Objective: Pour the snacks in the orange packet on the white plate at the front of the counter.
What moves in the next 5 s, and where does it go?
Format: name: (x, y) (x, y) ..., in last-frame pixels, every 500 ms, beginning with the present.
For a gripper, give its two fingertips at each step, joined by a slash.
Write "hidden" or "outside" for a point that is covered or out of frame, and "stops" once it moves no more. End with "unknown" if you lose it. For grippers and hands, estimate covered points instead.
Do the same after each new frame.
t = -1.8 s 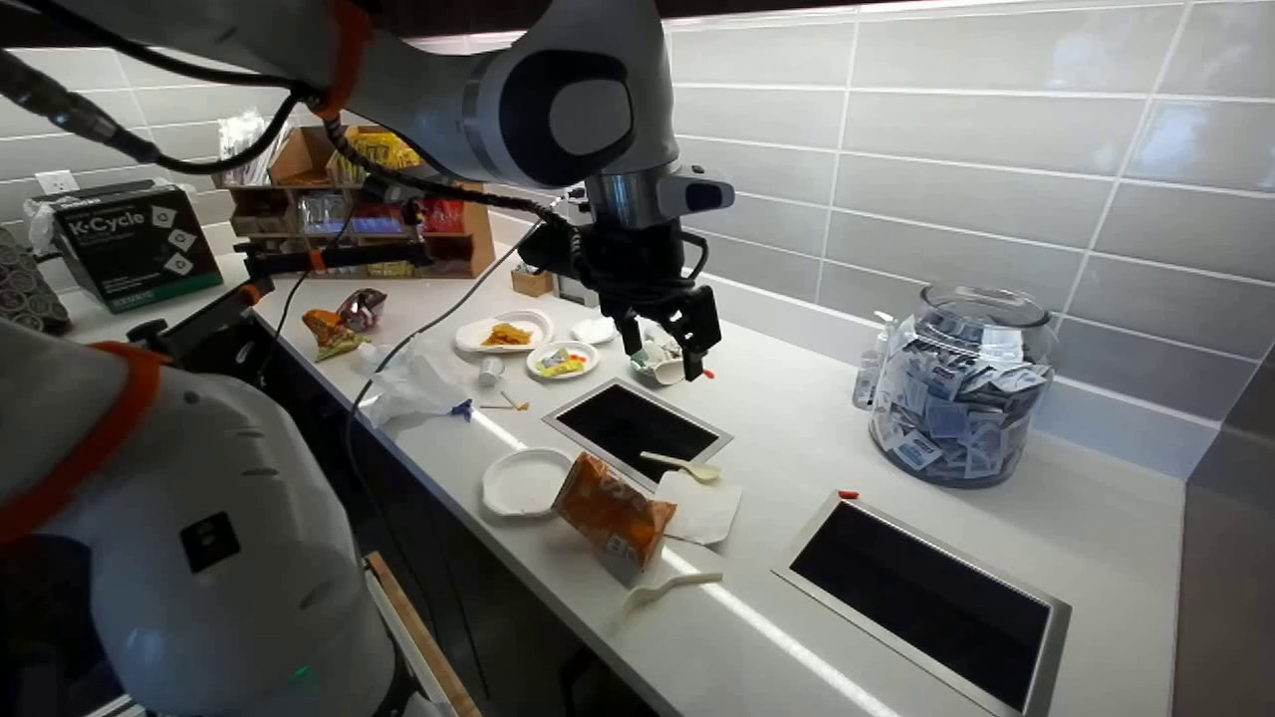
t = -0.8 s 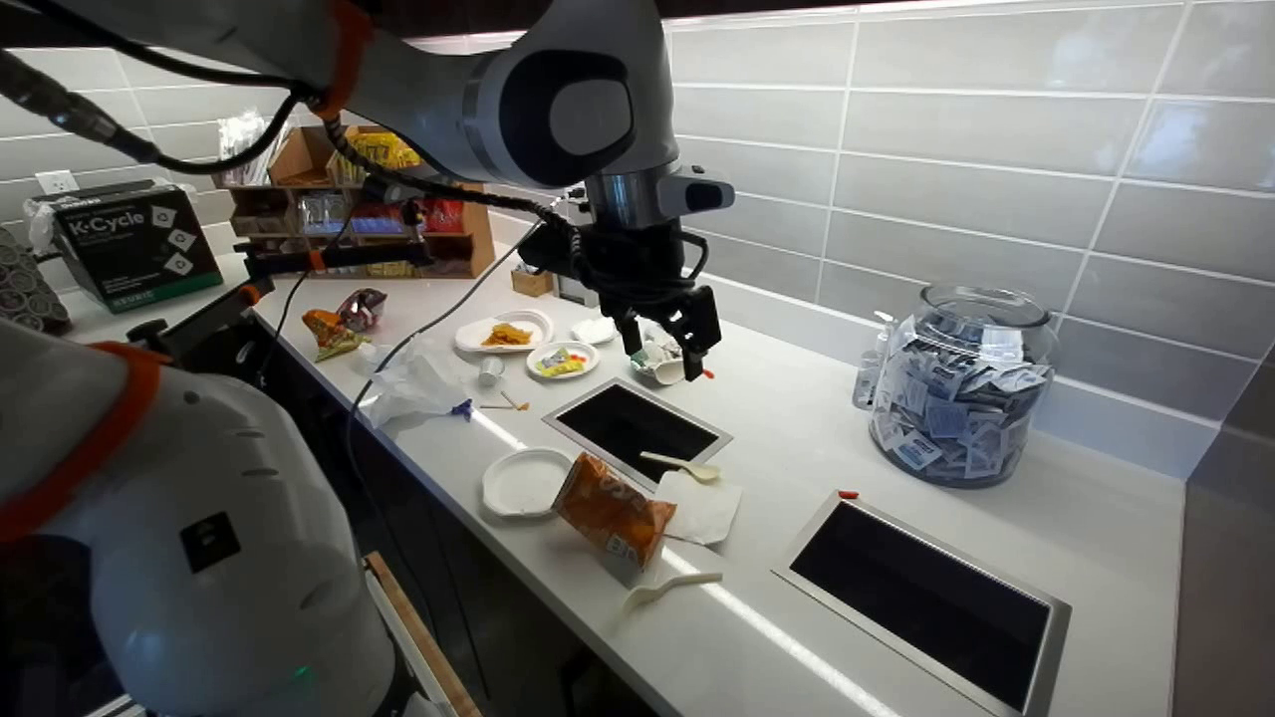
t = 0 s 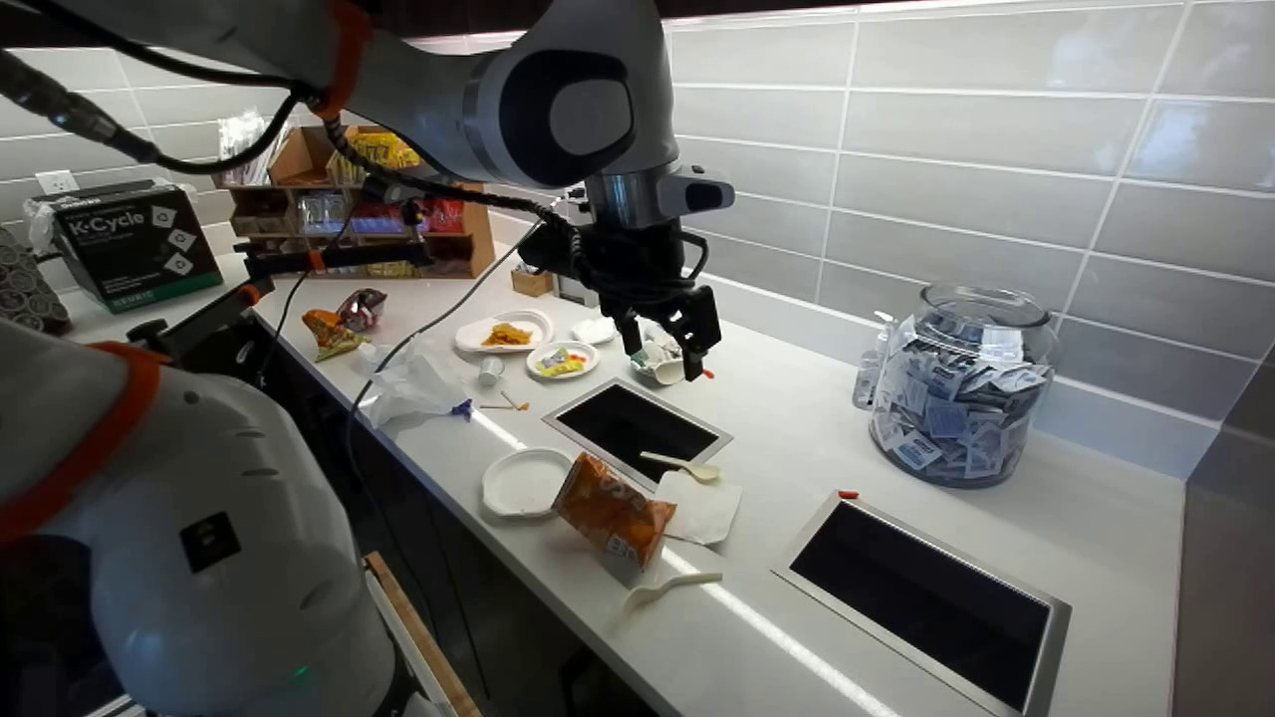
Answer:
gripper: (694, 376)/(637, 355) (694, 376)/(637, 355) (687, 391)/(636, 365) (639, 434)/(615, 396) (616, 465)/(604, 426) (614, 473)/(605, 432) (607, 501)/(609, 457) (602, 509)/(608, 464) (604, 506)/(610, 478) (613, 495)/(614, 493) (624, 484)/(624, 484)

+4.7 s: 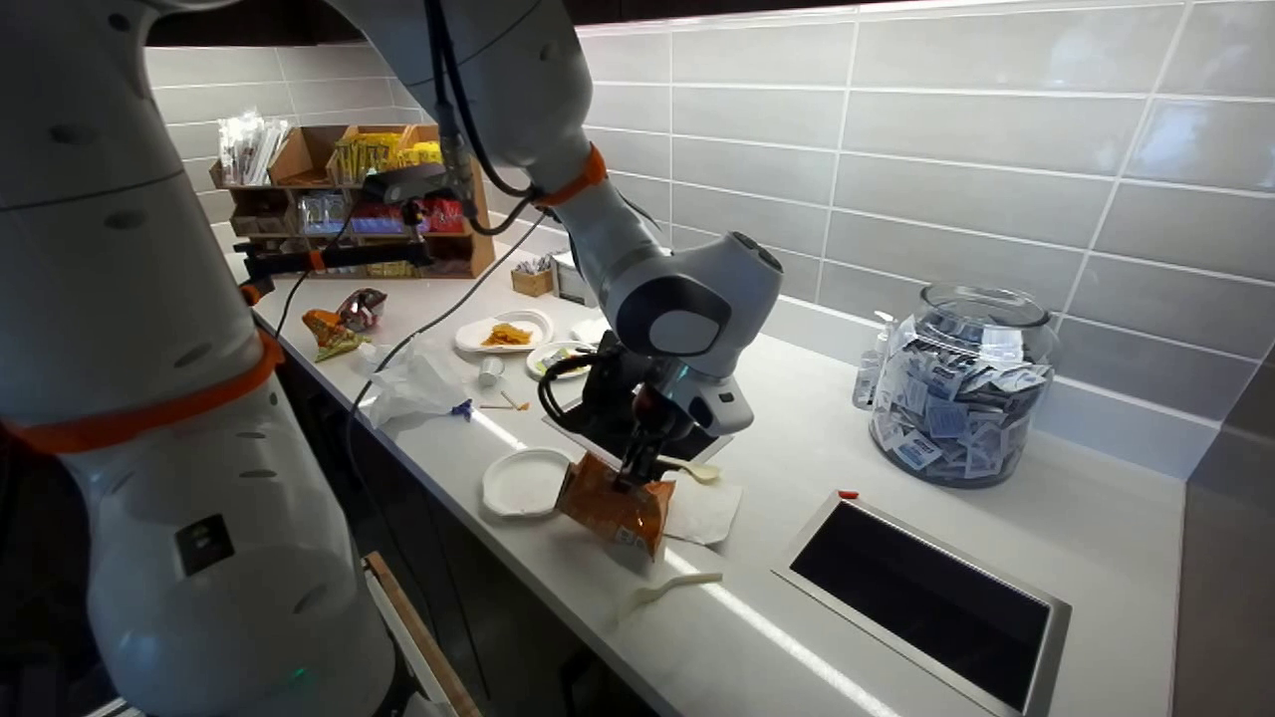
orange snack packet: (614, 504) (617, 487) (608, 470) (604, 467) (604, 466) (602, 452) (594, 427) (581, 418) (567, 414) (552, 407) (535, 397)
gripper: (619, 491)/(619, 491) (626, 476)/(626, 475) (617, 458)/(617, 457) (613, 452)/(613, 452) (612, 453)/(612, 452) (614, 440)/(614, 440) (608, 419)/(607, 418) (585, 401)/(585, 401) (583, 406)/(583, 406) (562, 415)/(562, 414) (545, 417)/(545, 417)

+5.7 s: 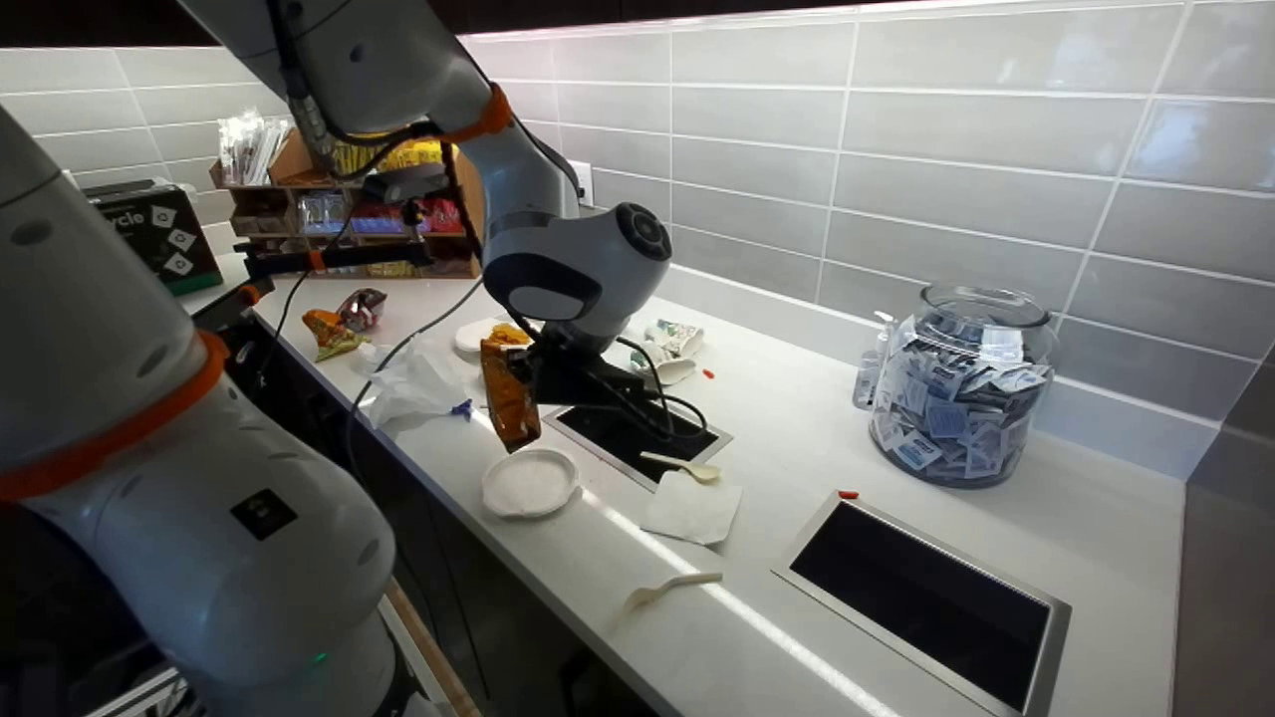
orange snack packet: (512, 384) (515, 372) (519, 360) (522, 348) (518, 341) (512, 341) (508, 344) (511, 347) (529, 364) (569, 394) (595, 429)
orange snack chips: hidden hidden hidden (546, 409) (552, 476) stops
gripper: (533, 394)/(532, 394) (533, 389)/(533, 389) (532, 380)/(532, 381) (544, 350)/(543, 350) (542, 348)/(541, 348) (537, 350)/(536, 350) (532, 351)/(531, 351) (528, 357)/(528, 357) (552, 367)/(551, 367) (581, 382)/(580, 382) (624, 413)/(623, 412)

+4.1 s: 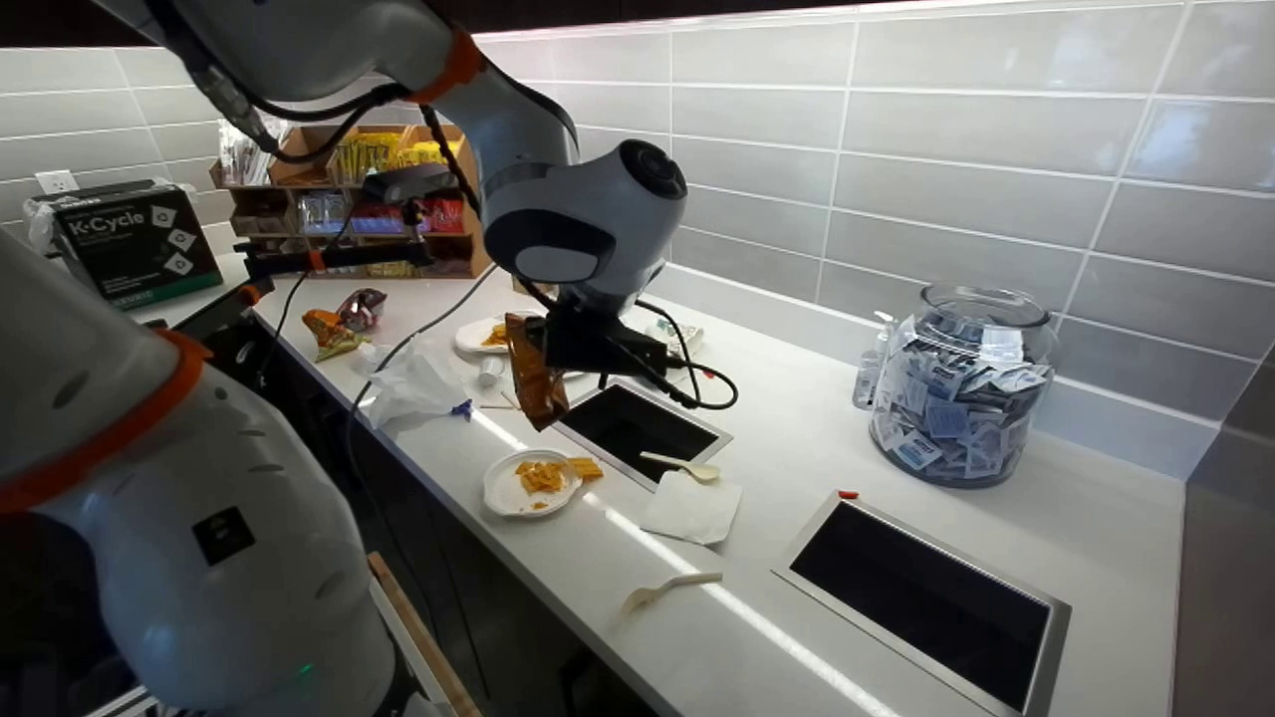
orange snack packet: (536, 370) (581, 402) (600, 439) (617, 476) (633, 506) (645, 515) (659, 519) (671, 522) stops
gripper: (559, 369)/(558, 369) (592, 391)/(592, 391) (632, 421)/(631, 421) (640, 458)/(640, 458) (637, 489)/(636, 489) (649, 494)/(646, 493) (678, 495)/(641, 481) (711, 474)/(649, 459) (720, 441)/(658, 429) (700, 400)/(640, 385) (671, 399)/(611, 381)

